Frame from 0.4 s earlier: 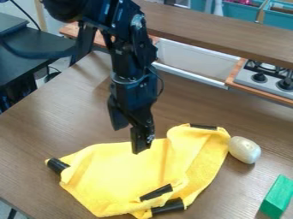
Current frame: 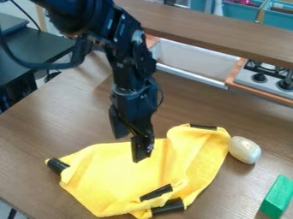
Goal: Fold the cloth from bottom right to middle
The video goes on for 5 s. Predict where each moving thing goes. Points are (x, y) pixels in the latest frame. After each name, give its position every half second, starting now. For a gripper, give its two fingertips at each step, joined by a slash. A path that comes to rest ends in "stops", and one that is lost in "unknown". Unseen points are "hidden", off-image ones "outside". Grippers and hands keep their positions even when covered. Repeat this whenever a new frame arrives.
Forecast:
yellow cloth: (146, 171) (146, 171) (146, 171) (147, 167) (142, 151) (136, 136) (136, 136) (138, 129) (141, 117) (140, 117) (140, 132)
black robot gripper: (121, 137)/(140, 160) (124, 148)/(142, 171) (127, 160)/(144, 183) (132, 162)/(148, 185) (130, 146)/(146, 165) (124, 130)/(140, 146) (124, 122)/(139, 138) (126, 112)/(141, 127) (129, 100)/(145, 115) (129, 101)/(145, 116) (130, 114)/(144, 132)

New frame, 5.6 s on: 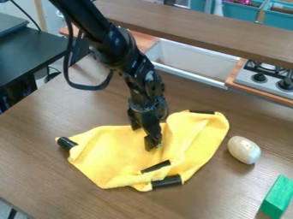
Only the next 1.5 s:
yellow cloth: (148, 150) (152, 160) (153, 161) (154, 145)
black robot gripper: (136, 129)/(151, 149) (139, 137)/(154, 158) (141, 139)/(155, 158) (142, 126)/(156, 143)

